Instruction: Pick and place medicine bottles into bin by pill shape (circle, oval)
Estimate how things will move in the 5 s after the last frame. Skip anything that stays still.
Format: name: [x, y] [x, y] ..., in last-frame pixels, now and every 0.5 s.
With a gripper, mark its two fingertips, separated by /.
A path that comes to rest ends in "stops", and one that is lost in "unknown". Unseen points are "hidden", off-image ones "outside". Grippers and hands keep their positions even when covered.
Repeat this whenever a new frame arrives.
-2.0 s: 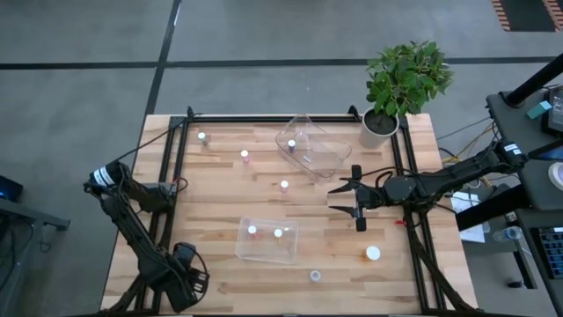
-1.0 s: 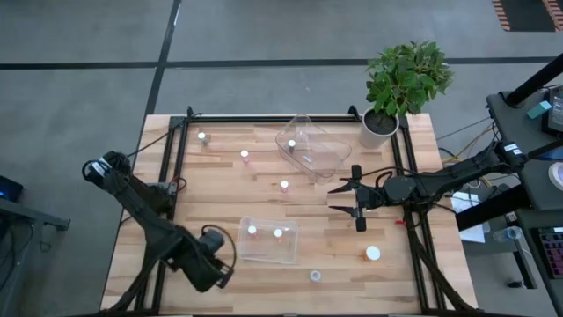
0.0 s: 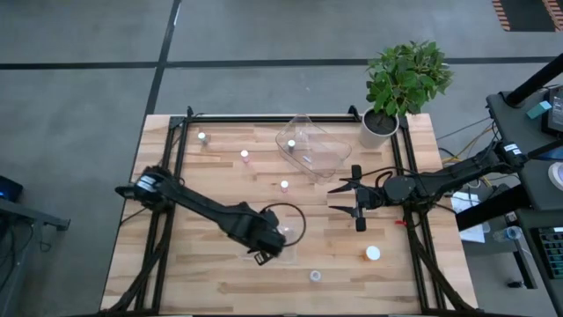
robot's left gripper: [257, 233]/[260, 238] [263, 238]/[264, 244] [261, 236]/[263, 244] [262, 234]/[264, 243] [269, 222]/[270, 233] [282, 221]/[281, 232] [278, 206]/[278, 217] [279, 203]/[279, 214] stops
robot's right gripper: [329, 205]/[328, 192] [329, 205]/[328, 192] [329, 205]/[329, 192] [329, 205]/[329, 192] [329, 205]/[329, 192] [333, 218]/[331, 206] [332, 254]/[328, 241] [323, 284]/[319, 270] [320, 286]/[315, 268] [315, 285]/[310, 269] [314, 283]/[311, 274]

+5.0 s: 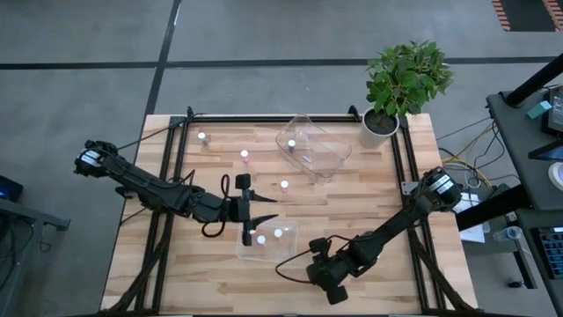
bottle with pale blue cap: hidden [312, 249] [303, 173] hidden hidden hidden hidden hidden hidden [311, 147] [311, 147]
robot's left gripper: [277, 201]/[278, 213] [264, 194]/[265, 206] [250, 189]/[251, 201] [238, 184]/[239, 196] [232, 182]/[234, 193] stops
robot's right gripper: [314, 283]/[311, 274] [309, 255]/[308, 245] [297, 178]/[299, 170] [302, 141]/[307, 135] [306, 137]/[311, 132] [305, 143]/[310, 138] [305, 145]/[310, 139] [304, 146]/[311, 138] [302, 156]/[308, 146] [299, 203]/[302, 190] [306, 204]/[307, 192]

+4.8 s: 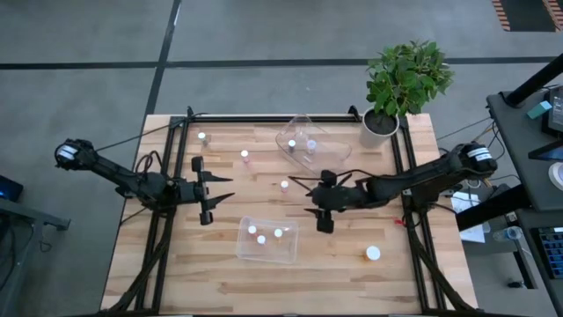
robot's left gripper: [232, 180]/[234, 191] [235, 181]/[237, 193] [246, 187]/[247, 198] [251, 182]/[253, 192] [251, 162]/[255, 169] [248, 157]/[251, 165] [245, 151]/[248, 159] [246, 147]/[249, 154] [248, 149]/[251, 156] [249, 151]/[250, 154] [255, 153]/[257, 157]
robot's right gripper: [303, 209]/[304, 196] [316, 198]/[317, 185] [326, 197]/[327, 184] [331, 194]/[331, 181] stops

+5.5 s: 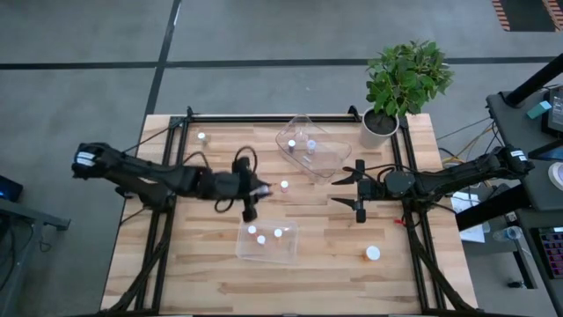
small pink bottle with white cap: [266, 190] [276, 218] hidden hidden hidden hidden hidden hidden [286, 247] stops
robot's left gripper: [272, 186]/[273, 191] [275, 222]/[276, 227] [283, 244]/[282, 250] [289, 241]/[289, 247] [290, 241]/[290, 247] [289, 241]/[289, 249] [288, 238]/[288, 249] [285, 227]/[284, 238] [279, 210]/[278, 221] [266, 193]/[267, 204] [264, 193]/[265, 204]
robot's right gripper: [331, 197]/[332, 183] [331, 197]/[331, 184] [331, 197]/[331, 184] [331, 197]/[331, 184] [331, 197]/[331, 184] [331, 197]/[331, 184] [331, 197]/[331, 184] [331, 197]/[331, 184] [334, 214]/[331, 204] [339, 237]/[342, 227] [361, 260]/[370, 251]

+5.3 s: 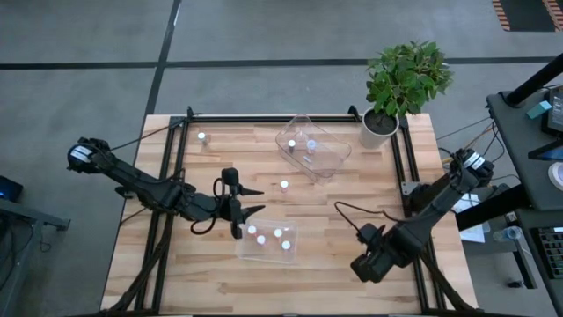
robot's right gripper: [366, 268]/[378, 258] [369, 261]/[385, 251] [367, 264]/[380, 255] [368, 262]/[378, 256] [345, 240]/[354, 233] [308, 188]/[315, 178] [312, 145]/[318, 135] [319, 155]/[323, 146] [318, 163]/[321, 154] stops

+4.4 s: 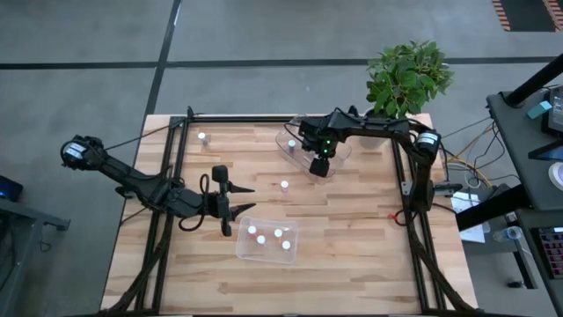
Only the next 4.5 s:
robot's left gripper: [255, 191]/[256, 202] [255, 191]/[256, 202] [255, 191]/[256, 202] [256, 191]/[258, 203] [275, 200]/[277, 211] [283, 180]/[287, 189] [292, 179]/[297, 187] [287, 178]/[290, 186] stops
robot's right gripper: [318, 164]/[321, 155] [317, 164]/[322, 153] [313, 173]/[317, 161] [323, 216]/[325, 201] [335, 207]/[335, 190] [346, 191]/[348, 175] [354, 187]/[355, 172] stops

